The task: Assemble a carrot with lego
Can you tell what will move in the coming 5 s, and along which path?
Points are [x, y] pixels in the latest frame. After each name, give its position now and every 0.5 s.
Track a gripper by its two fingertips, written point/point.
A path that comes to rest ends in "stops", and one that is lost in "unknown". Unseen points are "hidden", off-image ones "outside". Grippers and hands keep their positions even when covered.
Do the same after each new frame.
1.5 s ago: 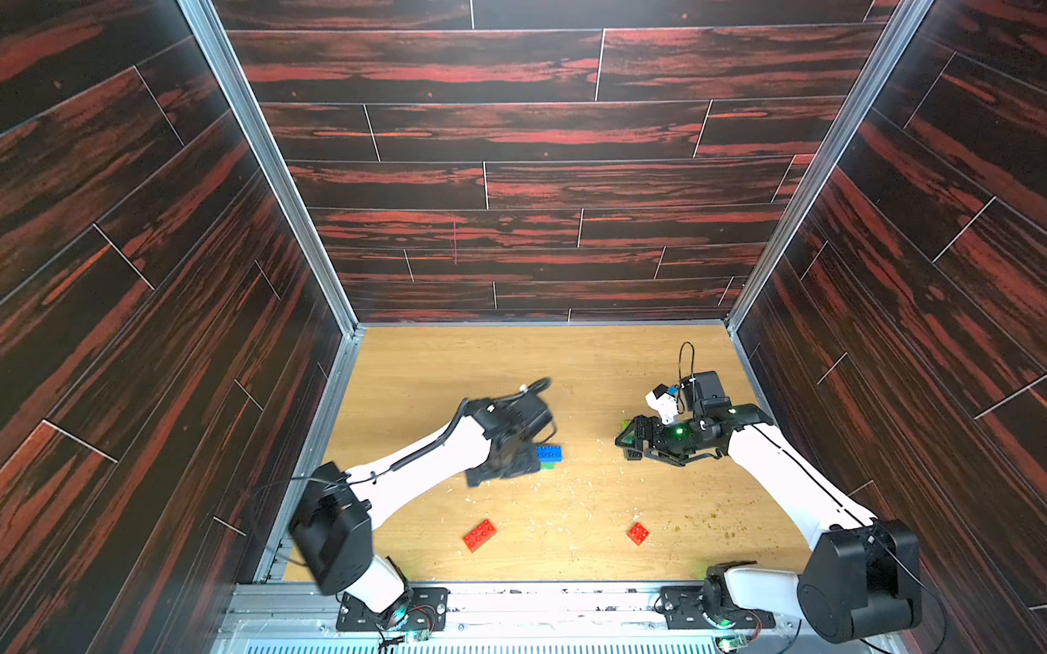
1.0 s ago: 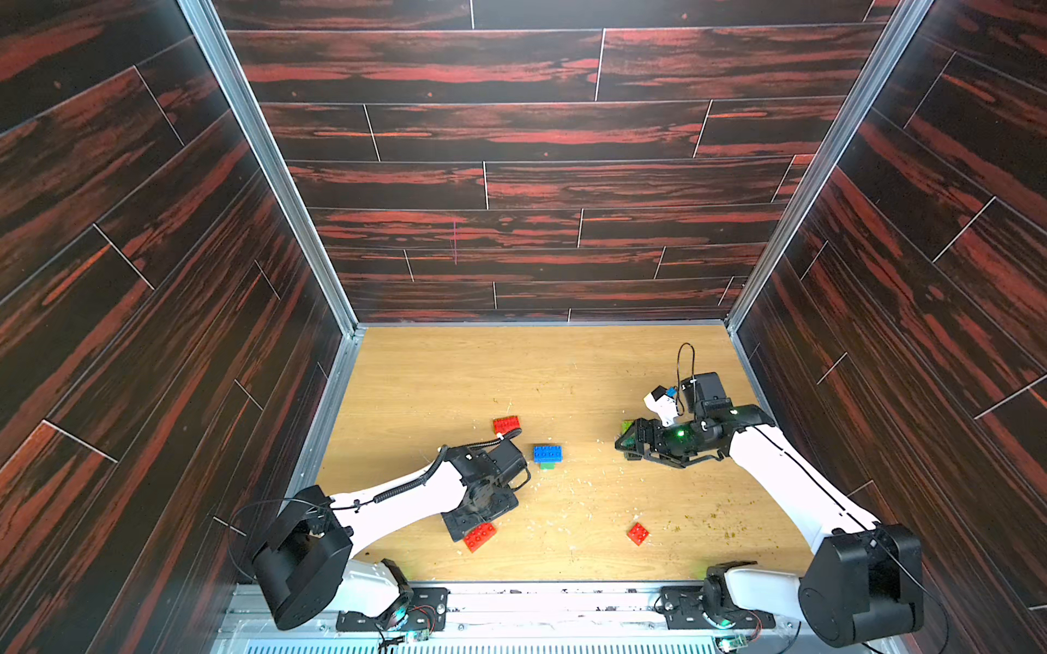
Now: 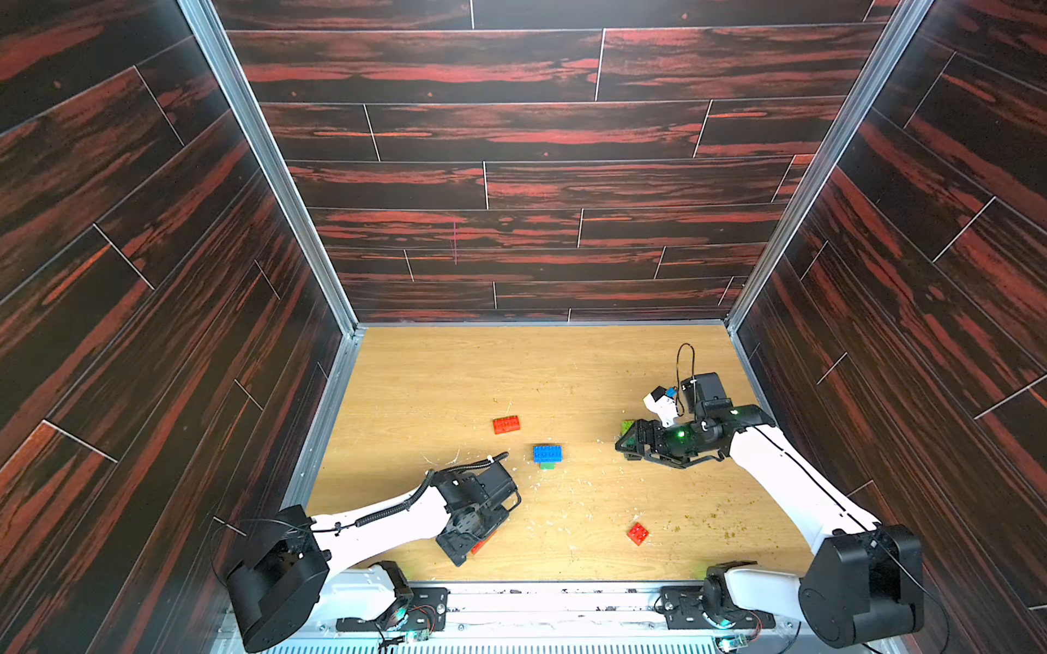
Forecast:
long red lego brick: [481, 540] hidden hidden hidden hidden [548, 444] stops
robot's left gripper: [464, 552]/[495, 521] [471, 549]/[496, 522] [472, 550]/[494, 527] [492, 499]/[517, 483] [529, 442]/[558, 437] [535, 444]/[563, 443] [535, 444]/[563, 443] [533, 446]/[561, 444] stops

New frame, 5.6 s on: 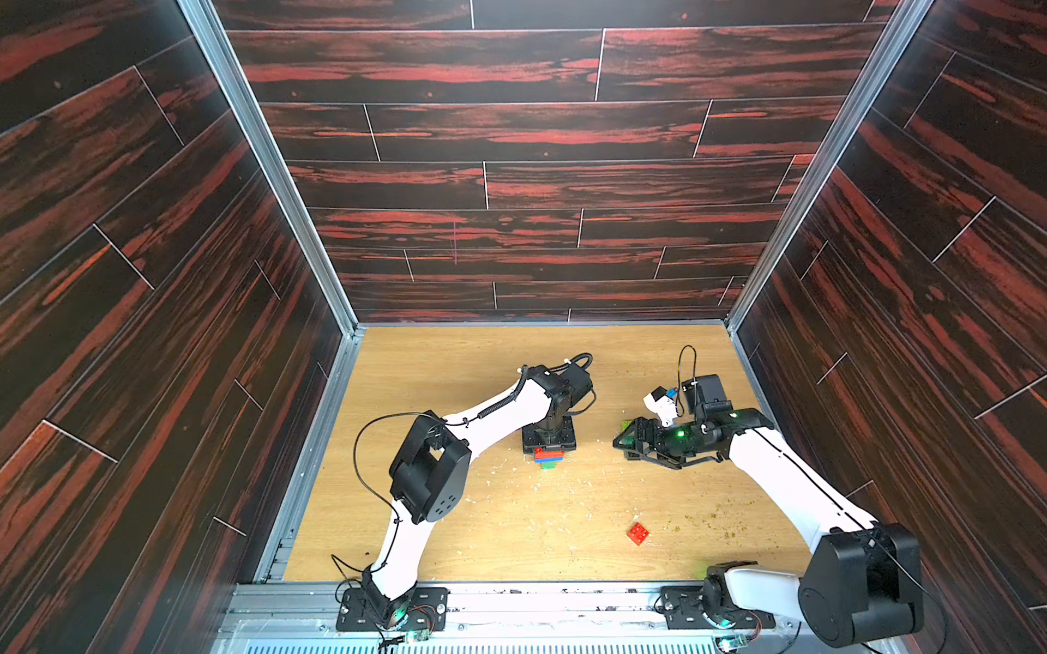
robot's left gripper: [536, 453]/[564, 451] [536, 451]/[563, 450] [536, 454]/[563, 452] [536, 454]/[563, 452] [536, 454]/[563, 452] [536, 453]/[563, 451] [536, 451]/[569, 448] [523, 442]/[560, 441] [488, 428]/[527, 425] stops

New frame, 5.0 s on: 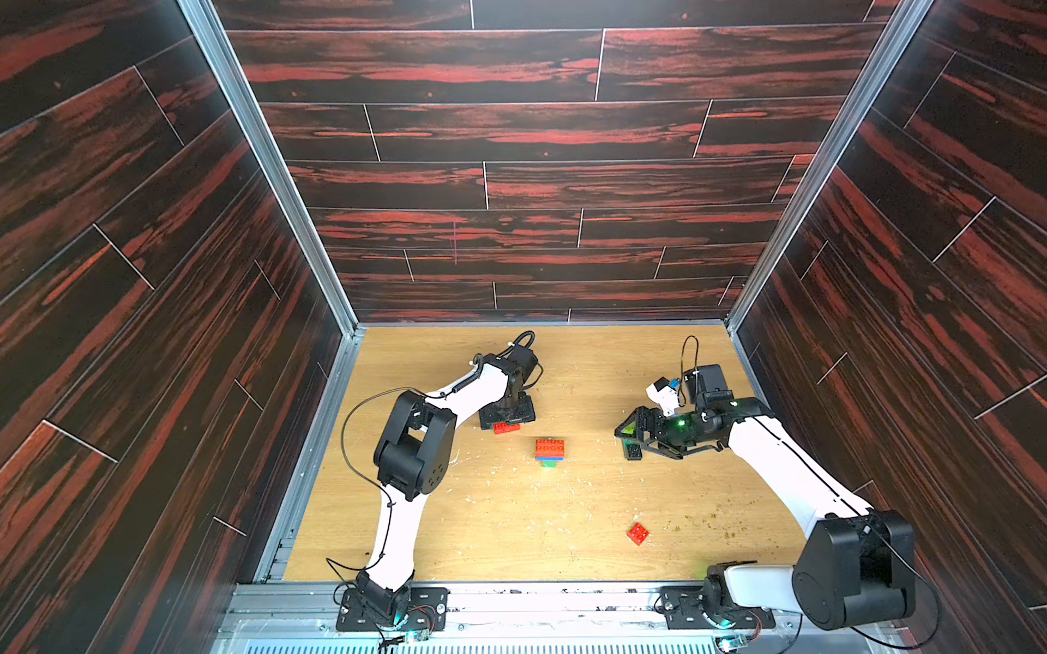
long red lego brick: [507, 425] [507, 425] [507, 425] [509, 424] [514, 421] [526, 424] [542, 435] [549, 440] stops
robot's left gripper: [493, 426]/[524, 421] [495, 425]/[522, 420] [495, 428]/[521, 423] [495, 428]/[520, 424] [493, 430]/[517, 426] [516, 424]/[544, 421] [531, 438]/[559, 437] [537, 440]/[565, 440] stops

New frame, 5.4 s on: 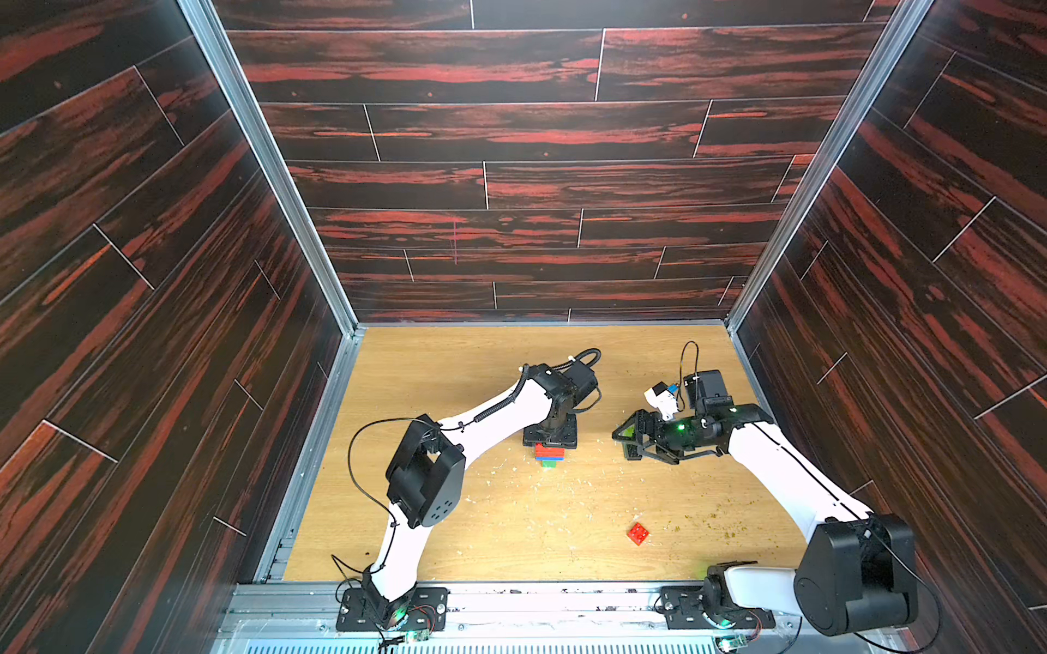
small square red lego brick: [638, 533] [638, 533] [638, 533] [638, 533] [638, 533] [638, 533] [638, 533] [638, 533] [636, 533] [635, 533] [623, 515]
robot's left gripper: [537, 444]/[565, 446] [538, 446]/[565, 447] [537, 446]/[565, 449] [537, 446]/[565, 449] [533, 451]/[567, 455] [532, 440]/[573, 443] [524, 421]/[567, 423] [502, 412]/[545, 410] [495, 412]/[538, 410] stops
robot's right gripper: [613, 435]/[637, 449] [613, 435]/[637, 449] [613, 436]/[637, 450] [613, 433]/[637, 447] [614, 433]/[637, 446] [619, 453]/[645, 468] [615, 508]/[648, 525] [621, 526]/[646, 544] stops

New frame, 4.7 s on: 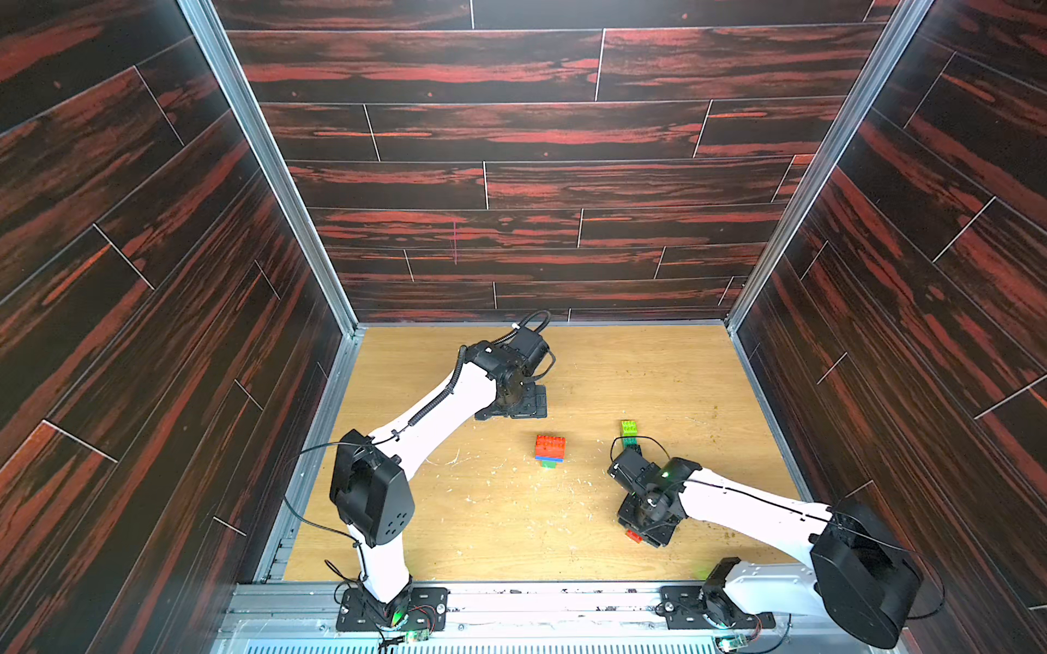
small square red lego brick: [635, 533] [615, 502] [595, 471] [572, 446] [556, 436] stops
robot's left gripper: [493, 413]/[536, 411] [492, 412]/[535, 410] [469, 418]/[511, 411] [462, 438]/[501, 427] [457, 444]/[495, 433] [454, 446]/[493, 434] stops
robot's right gripper: [627, 527]/[644, 538] [629, 528]/[642, 536] [599, 476]/[612, 481] [561, 440]/[575, 442] [545, 430]/[559, 432] [544, 434]/[557, 436] stops

